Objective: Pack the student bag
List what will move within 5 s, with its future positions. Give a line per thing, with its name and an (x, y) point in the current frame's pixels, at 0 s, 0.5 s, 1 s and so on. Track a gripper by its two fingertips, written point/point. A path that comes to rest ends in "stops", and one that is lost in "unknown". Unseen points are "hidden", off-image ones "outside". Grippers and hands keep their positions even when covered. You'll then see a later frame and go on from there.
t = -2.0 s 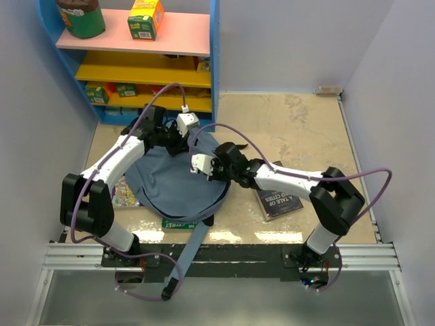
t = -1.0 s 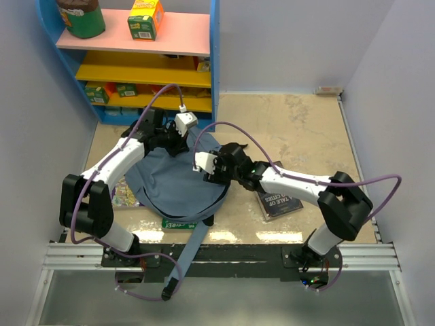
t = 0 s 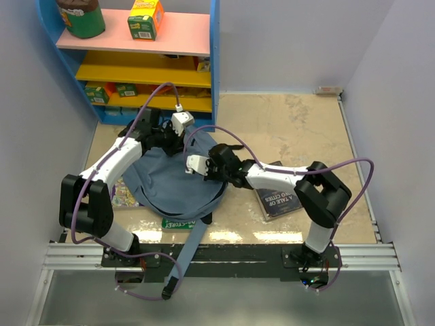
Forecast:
robot's left gripper: (186, 149)/(186, 149) (185, 149)/(185, 149) (186, 148)/(186, 148) (186, 149)/(186, 149) (185, 149)/(185, 149) (185, 150)/(185, 150) (185, 149)/(185, 149) (184, 149)/(184, 149) (182, 148)/(182, 148) (181, 147)/(182, 148) (174, 134)/(184, 145)
robot's right gripper: (212, 170)/(212, 170) (215, 170)/(215, 170) (214, 175)/(214, 175) (207, 176)/(213, 165) (209, 166)/(213, 160) (211, 160)/(211, 160) (216, 163)/(216, 163) (215, 179)/(215, 179) (206, 197)/(206, 197) (194, 215)/(199, 208) (203, 186)/(214, 175)

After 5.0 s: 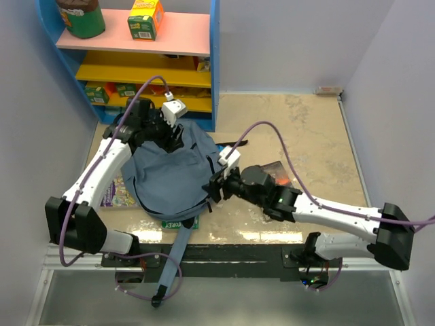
blue backpack: (171, 171) (171, 170) (169, 170) (169, 169) (169, 169) (170, 169) (173, 167) stops
robot's left gripper: (174, 134)/(184, 145) (203, 176)/(207, 193) (209, 196)/(205, 214) (212, 194)/(205, 210) (213, 203)/(210, 208) (213, 201)/(213, 202) (212, 198)/(212, 198) (197, 207)/(197, 208) (192, 211)/(192, 211) (196, 209)/(196, 210) (198, 208)/(198, 208)
robot's right gripper: (203, 186)/(214, 174) (215, 167)/(231, 161) (209, 175)/(222, 170) (208, 172)/(216, 170) (209, 171)/(213, 170) (213, 170)/(214, 169) (221, 159)/(222, 159) (226, 151)/(226, 151) (228, 145)/(241, 145) (209, 169)/(222, 168) (211, 178)/(224, 177)

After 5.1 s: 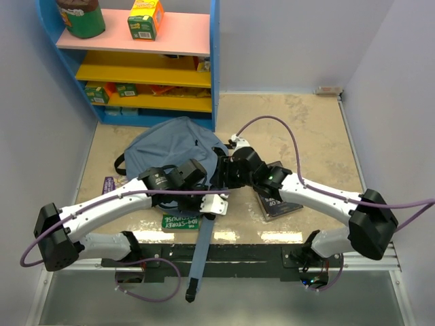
robot's left gripper: (199, 206)/(199, 207) (202, 204)/(202, 205) (206, 195)/(206, 196) (189, 208)/(189, 208) (195, 175)/(196, 182) (193, 162)/(203, 186) (199, 168)/(210, 189) (198, 170)/(199, 173) (185, 162)/(185, 162) (180, 160)/(180, 160) (182, 161)/(182, 161)
robot's right gripper: (211, 181)/(224, 180) (215, 182)/(215, 182) (222, 162)/(222, 162) (225, 159)/(225, 159) (222, 151)/(222, 151) (209, 148)/(209, 148) (207, 148)/(208, 148) (209, 151)/(209, 151) (220, 147)/(243, 146) (245, 169)/(268, 166) (252, 179)/(269, 176)

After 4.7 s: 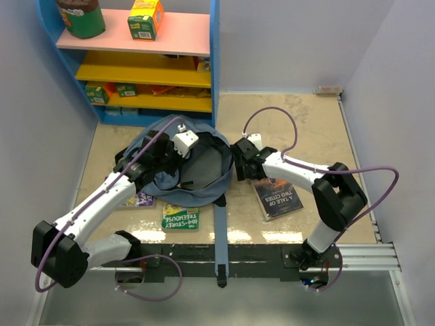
dark A Tale of Two Cities book: (275, 191) (277, 191) (277, 190) (248, 168) (229, 160) (217, 154) (216, 163) (213, 180) (212, 187) (215, 191) (217, 192)
robot's left gripper: (181, 161)/(181, 161) (181, 161)/(181, 161) (181, 161)/(181, 161) (181, 164)/(181, 164) (180, 169)/(180, 169) (180, 169)/(180, 169) (183, 164)/(183, 164) (181, 166)/(181, 166) (178, 169)/(178, 169) (178, 171)/(178, 171) (179, 173)/(179, 173)
robot's right gripper: (247, 175)/(269, 172) (257, 174)/(263, 173) (260, 171)/(261, 171) (238, 138)/(240, 138) (221, 131)/(222, 130) (220, 130)/(222, 130) (212, 153)/(213, 152) (202, 161)/(203, 160) (193, 168)/(194, 168) (183, 179)/(202, 164) (217, 163)/(237, 160)

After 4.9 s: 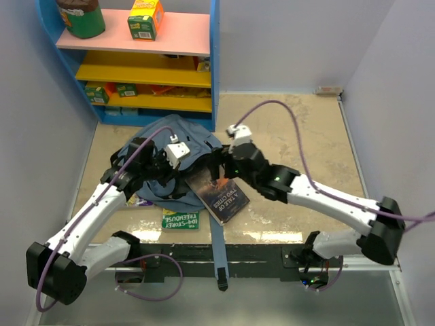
blue backpack: (173, 164) (173, 164) (173, 164) (173, 164) (173, 164) (173, 164) (173, 164) (171, 164) (166, 165) (156, 169) (152, 173)
dark A Tale of Two Cities book: (217, 192) (216, 191) (213, 190) (209, 189) (216, 192) (216, 193) (214, 192) (208, 190) (192, 184) (179, 177) (177, 178)
purple Treehouse book: (128, 192) (128, 192) (128, 192) (128, 192) (128, 192) (128, 192) (128, 192) (128, 192) (128, 192) (125, 203) (123, 216)
robot's left gripper: (179, 172)/(179, 172) (179, 174)/(179, 174) (179, 174)/(179, 174) (180, 177)/(180, 177) (180, 178)/(180, 178) (179, 179)/(179, 179) (180, 180)/(180, 180) (183, 184)/(183, 184) (187, 188)/(187, 188) (186, 186)/(186, 186) (185, 185)/(185, 185)
robot's right gripper: (209, 166)/(230, 159) (245, 202)/(252, 203) (243, 208)/(244, 208) (225, 183)/(226, 183) (226, 179)/(237, 181) (242, 204)/(250, 206) (236, 204)/(242, 207) (232, 193)/(236, 195) (210, 175)/(214, 175) (190, 163)/(193, 163) (190, 167)/(194, 167)

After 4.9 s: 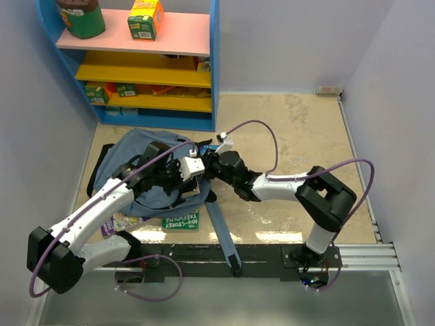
blue backpack: (153, 173) (148, 174) (145, 178) (147, 174) (148, 168) (148, 167) (148, 167) (148, 168) (148, 168) (152, 169) (160, 172)
dark A Tale of Two Cities book: (177, 179) (174, 177) (174, 177) (172, 165) (171, 157) (171, 156) (171, 156) (171, 157) (171, 157) (174, 167) (179, 181)
green Treehouse book: (181, 209) (179, 210) (177, 210) (177, 210) (177, 208) (177, 207) (177, 208) (179, 208) (183, 211) (202, 184) (213, 166)
robot's left gripper: (185, 185)/(185, 185) (185, 180)/(185, 180) (184, 180)/(184, 180) (171, 154)/(171, 154) (167, 140)/(167, 140) (168, 146)/(168, 146) (169, 148)/(169, 148) (170, 150)/(170, 150) (171, 150)/(171, 150) (173, 155)/(173, 155) (181, 181)/(181, 181)
robot's right gripper: (190, 166)/(193, 166) (193, 176)/(195, 176) (175, 171)/(178, 170) (192, 172)/(205, 165) (181, 232)/(189, 209) (167, 234)/(172, 209) (166, 232)/(168, 216) (164, 224)/(164, 223) (178, 201)/(178, 200) (204, 166)/(204, 165) (215, 148)/(216, 148)

